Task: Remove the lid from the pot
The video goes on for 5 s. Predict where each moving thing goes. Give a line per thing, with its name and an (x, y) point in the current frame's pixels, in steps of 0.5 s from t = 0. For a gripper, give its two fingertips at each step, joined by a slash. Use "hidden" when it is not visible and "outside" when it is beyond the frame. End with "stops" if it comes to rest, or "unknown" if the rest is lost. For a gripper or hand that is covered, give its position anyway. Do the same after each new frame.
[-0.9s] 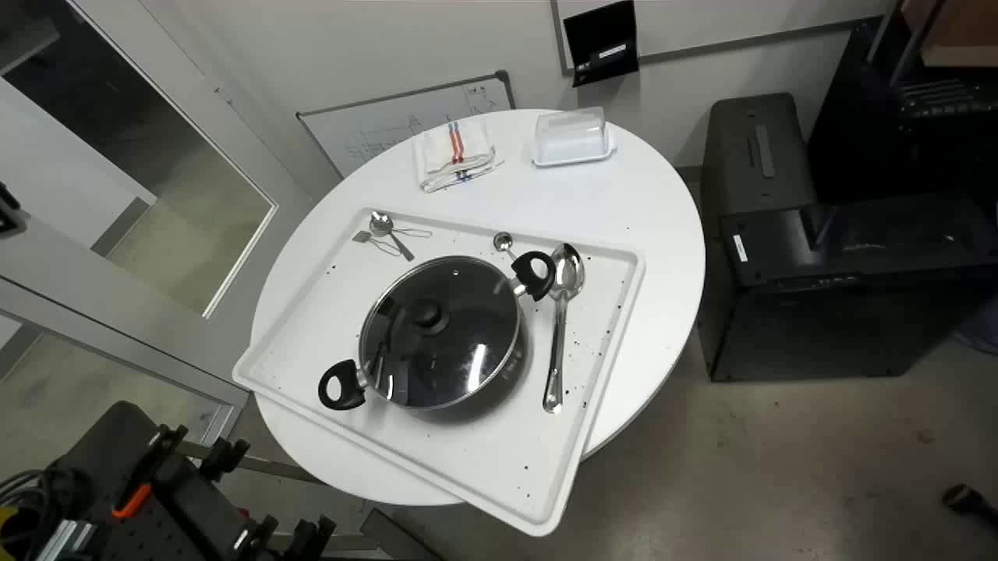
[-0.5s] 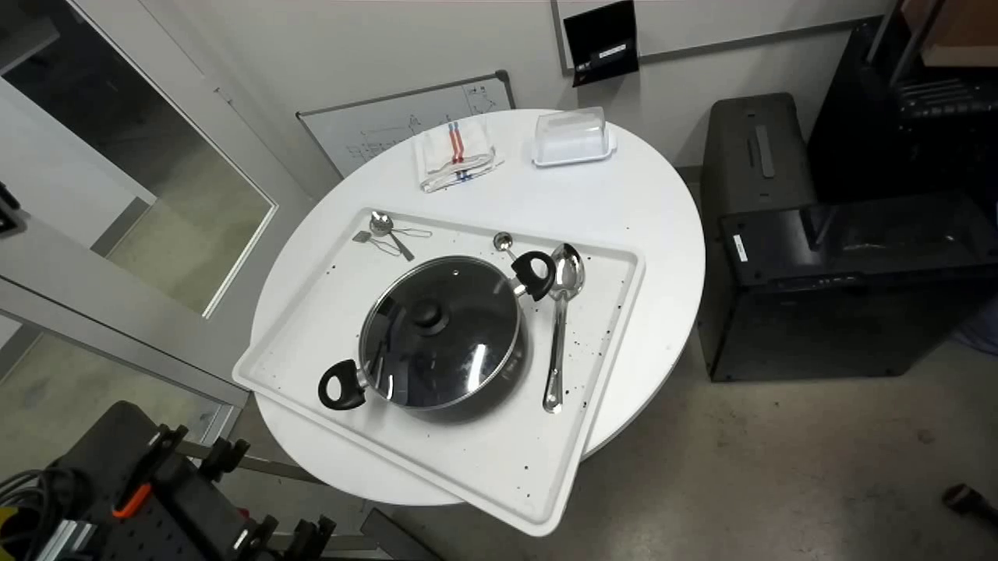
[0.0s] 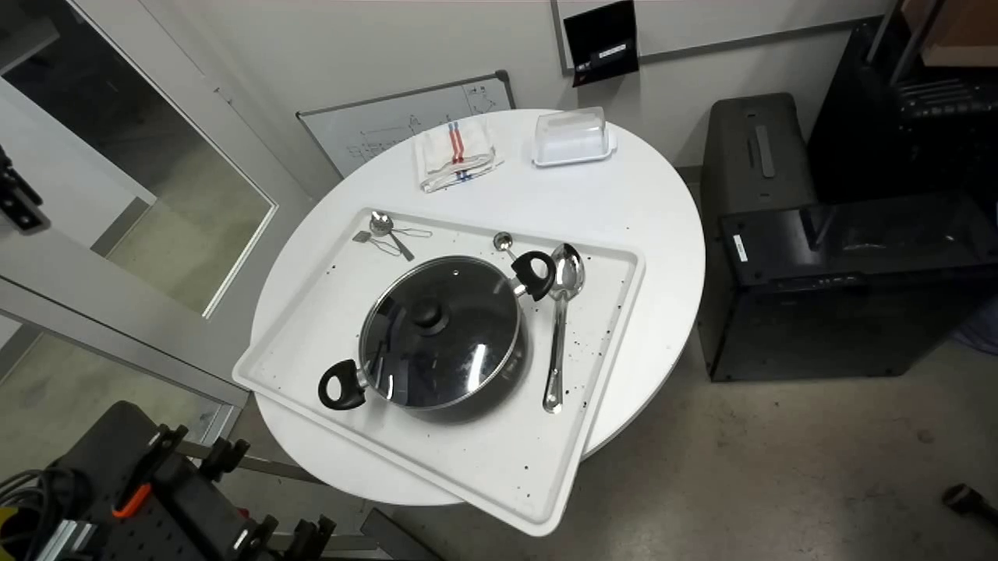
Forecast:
glass pot lid with black knob: (440, 332) (440, 332) (440, 332) (440, 332) (440, 332) (440, 332) (441, 333) (443, 333) (443, 333) (433, 331) (415, 326)
gripper: (46, 229)/(41, 208) (173, 227)/(160, 203) (283, 235)/(262, 206) (364, 260)/(339, 228) (413, 289)/(386, 255) (432, 321)/(407, 285) (440, 335)/(414, 299) (442, 335)/(421, 310) (440, 330)/(424, 312) (434, 327)/(417, 310) (413, 317)/(395, 303)

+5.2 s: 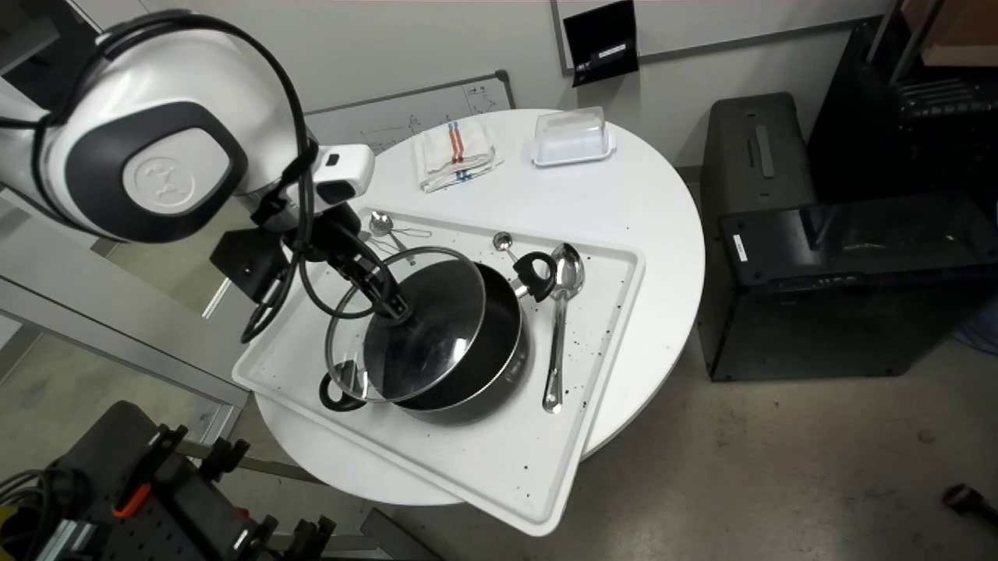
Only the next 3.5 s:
glass pot lid with black knob: (405, 324) (373, 307) (345, 297) (333, 289) (343, 286) (362, 299) (366, 310) (368, 313)
gripper: (403, 314)/(384, 303) (369, 295)/(351, 291) (334, 285)/(318, 284) (321, 276)/(305, 277) (339, 273)/(324, 274) (360, 289)/(345, 287) (363, 299)/(347, 297) (370, 301)/(346, 298)

